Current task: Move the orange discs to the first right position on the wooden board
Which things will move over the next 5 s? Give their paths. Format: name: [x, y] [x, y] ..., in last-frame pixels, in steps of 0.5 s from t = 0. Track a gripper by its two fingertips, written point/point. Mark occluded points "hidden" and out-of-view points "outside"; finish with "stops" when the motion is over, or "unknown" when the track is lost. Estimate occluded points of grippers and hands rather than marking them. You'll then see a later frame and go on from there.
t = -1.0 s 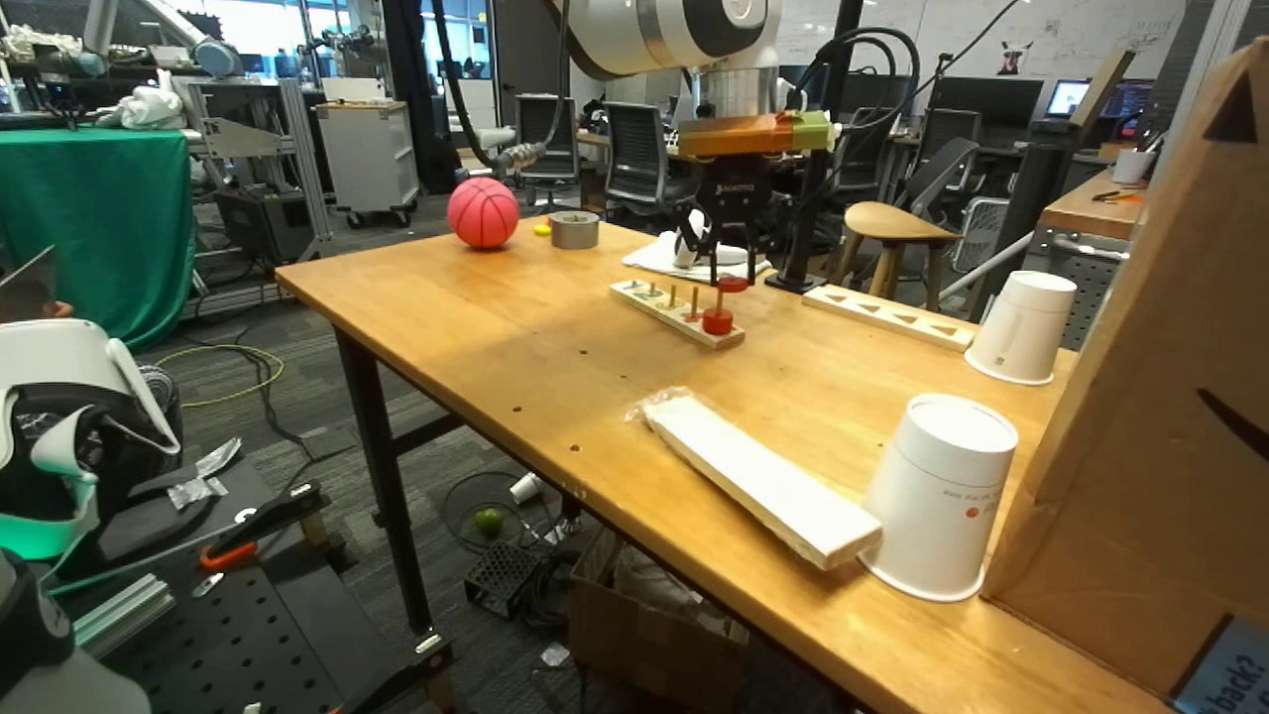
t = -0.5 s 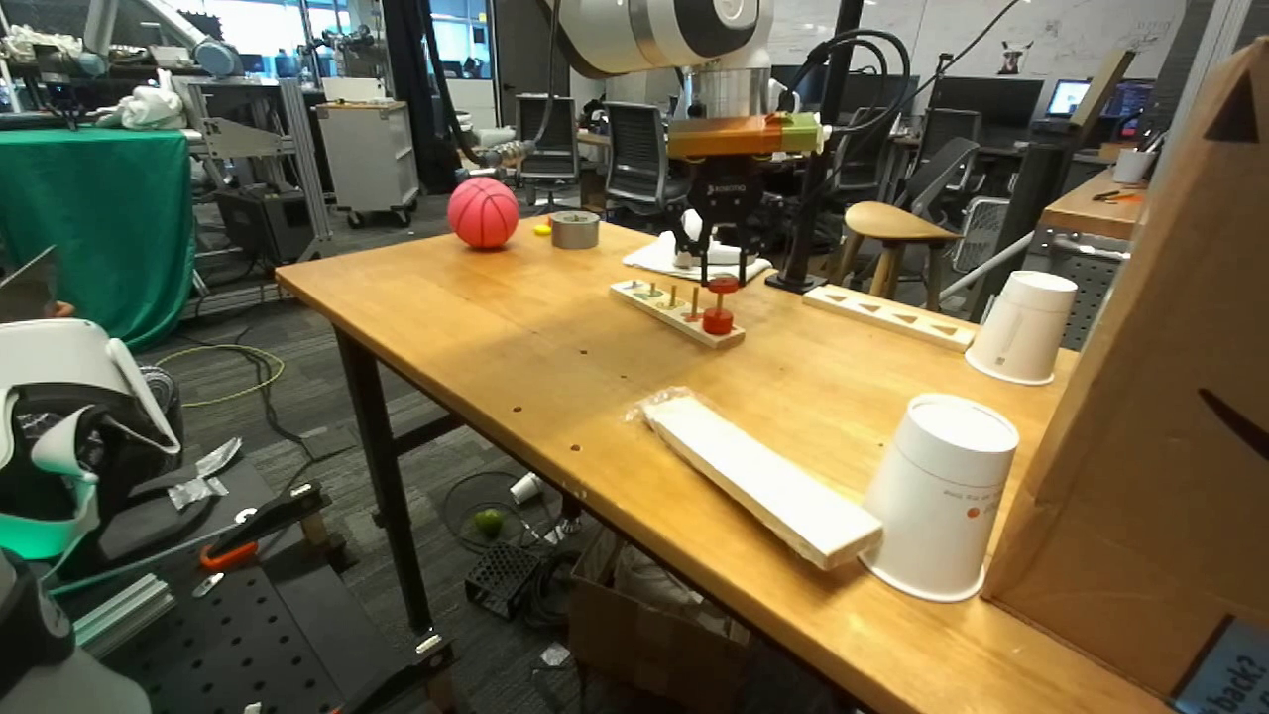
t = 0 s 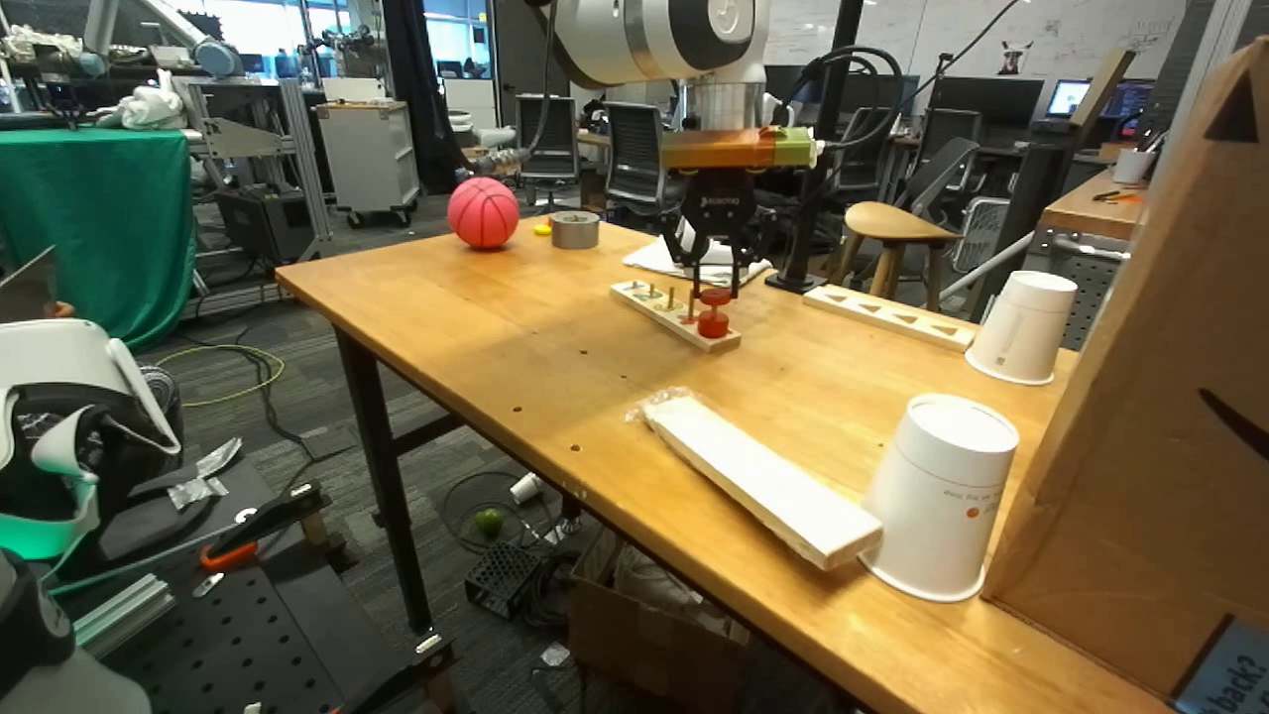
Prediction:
gripper: [733, 298]/[700, 298] [741, 303]/[675, 300] [707, 322]/[634, 312] stops

